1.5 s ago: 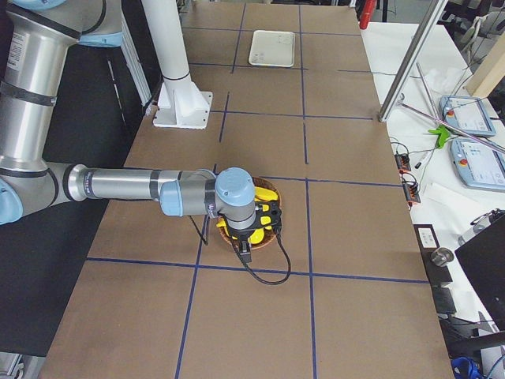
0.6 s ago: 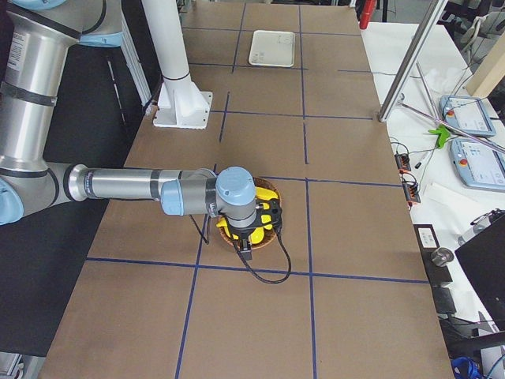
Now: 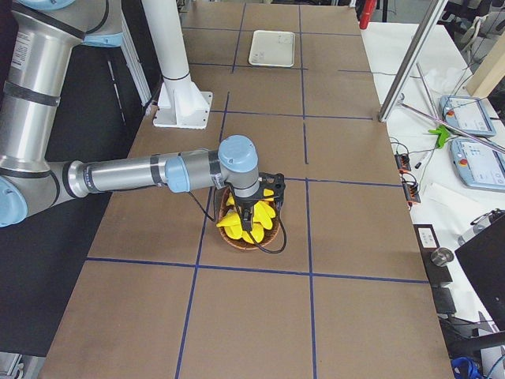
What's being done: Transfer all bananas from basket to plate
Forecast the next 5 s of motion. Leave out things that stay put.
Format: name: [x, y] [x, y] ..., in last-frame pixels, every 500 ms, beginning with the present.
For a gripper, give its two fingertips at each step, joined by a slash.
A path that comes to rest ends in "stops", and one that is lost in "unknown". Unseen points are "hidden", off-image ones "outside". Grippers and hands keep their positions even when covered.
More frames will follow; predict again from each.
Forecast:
yellow banana: [258, 209] [258, 209] [258, 209] [258, 209] [258, 209] [258, 209] [260, 206] [265, 196] [269, 187] [277, 166] [283, 141]
robot's left gripper: outside/[265, 1] outside/[265, 1] outside/[265, 1] outside/[265, 1] outside/[265, 1] outside/[265, 1] outside/[265, 1] outside/[265, 1] outside/[266, 1] outside/[269, 1] outside/[281, 5]
robot's right gripper: [252, 200]/[250, 227] [254, 175]/[247, 199] [252, 179]/[242, 200] [248, 189]/[238, 209] [247, 190]/[238, 210] [249, 191]/[241, 209] [249, 194]/[243, 206] [249, 193]/[246, 202] [256, 184]/[254, 193] [265, 158]/[265, 167] [271, 135]/[273, 144]

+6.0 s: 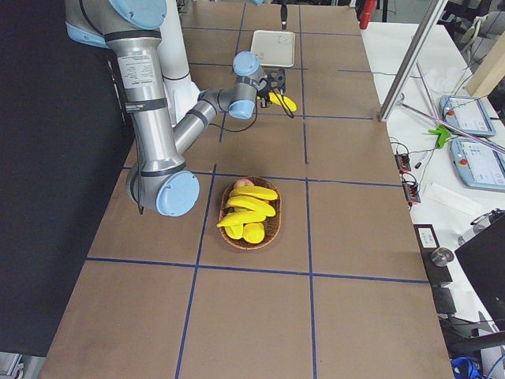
yellow banana: [282, 101] [279, 92] [277, 84] [274, 75] [274, 74] [274, 74] [274, 73] [275, 73] [280, 63] [277, 51] [275, 42]
robot's left gripper: [282, 31]/[282, 33] [276, 49]/[282, 49] [273, 63]/[284, 62] [273, 71]/[285, 70] [269, 76]/[281, 75] [269, 79]/[279, 78] [271, 81]/[276, 80] [273, 79]/[277, 79] [280, 70]/[284, 70] [276, 59]/[280, 60] [278, 42]/[281, 43]
robot's right gripper: [270, 95]/[270, 103] [264, 83]/[265, 91] [261, 74]/[261, 82] [259, 70]/[260, 78] [259, 69]/[260, 77] [259, 69]/[260, 77] [259, 67]/[259, 77] [259, 64]/[260, 84] [270, 81]/[270, 101] [273, 120]/[274, 139] [270, 148]/[273, 168]

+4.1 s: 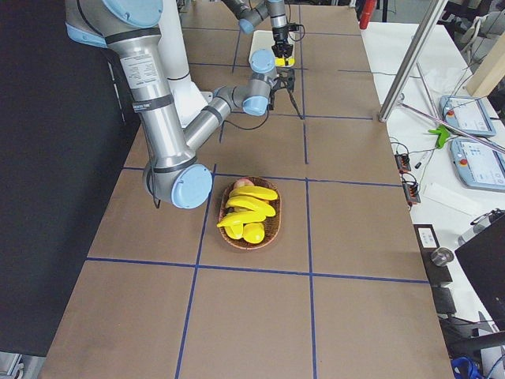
yellow banana: [281, 62] [276, 50] [276, 41] [277, 35] [279, 29] [279, 34] stops
robot's left gripper: [280, 69]/[284, 69] [276, 57]/[279, 58] [279, 40]/[281, 41] [279, 34]/[280, 36] [279, 34]/[280, 37] [279, 33]/[281, 37] [282, 28]/[284, 33] stops
robot's right gripper: [272, 85]/[271, 105] [272, 125]/[274, 144] [269, 151]/[273, 171] [270, 160]/[275, 180] [270, 159]/[275, 179] [270, 158]/[275, 178] [266, 161]/[270, 181] [254, 174]/[256, 194] [238, 183]/[244, 203] [234, 198]/[242, 219] [234, 211]/[241, 233]

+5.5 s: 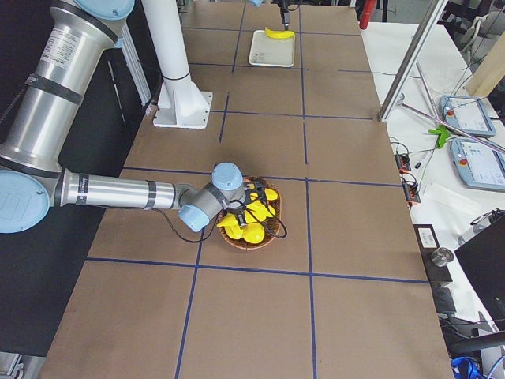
yellow banana: [241, 219] [241, 216] [246, 210] [259, 195] [270, 172] [276, 136] [282, 100] [279, 84] [273, 71] [271, 68] [271, 68]
curved yellow banana: [252, 205] [253, 204] [252, 205] [249, 210] stops
robot's left gripper: [281, 27]/[284, 33] [281, 27]/[284, 33] [281, 27]/[284, 33] [281, 27]/[283, 32] [284, 30]/[285, 34] [286, 40]/[289, 41] [280, 50]/[286, 48] [276, 59]/[287, 57] [270, 68]/[283, 66] [267, 71]/[279, 70] [269, 72]/[276, 72]
robot's right gripper: [238, 210]/[243, 226] [239, 210]/[242, 219] [241, 212]/[243, 221] [251, 206]/[253, 216] [268, 164]/[270, 174] [276, 123]/[278, 132] [277, 92]/[278, 101] [270, 75]/[270, 84] [263, 65]/[264, 74] stops

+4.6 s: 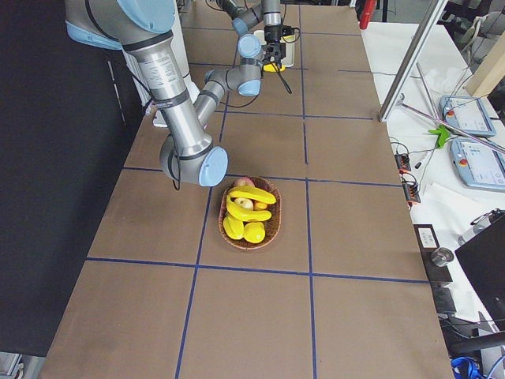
yellow banana: [271, 68] [271, 68] [271, 68] [271, 64] [271, 56] [272, 48] [273, 43] [275, 39] stops
robot's left gripper: [267, 71]/[278, 70] [270, 73]/[275, 73] [270, 72]/[275, 72] [273, 69]/[278, 69] [275, 62]/[279, 63] [273, 54]/[276, 57] [284, 43]/[286, 46] [283, 41]/[285, 44] [279, 40]/[281, 43] [279, 35]/[282, 38] [281, 27]/[286, 30]
robot's right gripper: [261, 62]/[262, 71] [261, 62]/[261, 71] [260, 57]/[262, 77] [270, 65]/[270, 85] [274, 94]/[275, 114] [274, 126]/[277, 146] [273, 138]/[278, 157] [272, 138]/[278, 157] [272, 139]/[278, 158] [273, 139]/[278, 158] [269, 143]/[274, 162]

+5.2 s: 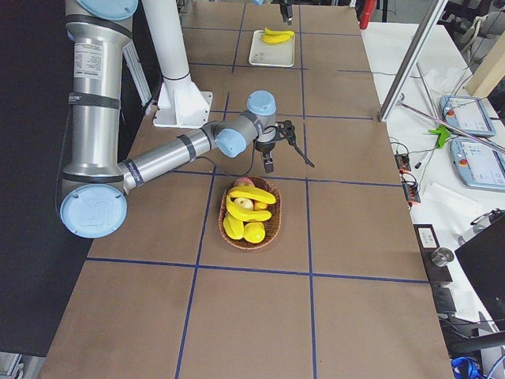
curved yellow banana: [246, 213] [246, 213] [246, 213] [246, 213] [247, 214] [247, 215] [250, 210] [254, 204] [265, 192] [280, 154] [280, 125]
robot's left gripper: [283, 26]/[287, 28] [284, 25]/[288, 27] [283, 25]/[287, 27] [283, 25]/[287, 27] [283, 25]/[287, 28] [283, 25]/[287, 28] [283, 25]/[287, 28] [282, 26]/[286, 29] [282, 27]/[286, 30] [285, 31]/[288, 32] [284, 42]/[290, 42]
robot's right gripper: [264, 152]/[268, 171] [246, 182]/[251, 202] [242, 196]/[245, 216] [243, 201]/[244, 218] [240, 206]/[241, 223] [238, 211]/[239, 224] [240, 208]/[241, 218] [246, 203]/[247, 212] [258, 191]/[260, 200] [273, 155]/[276, 164] [275, 123]/[278, 131]

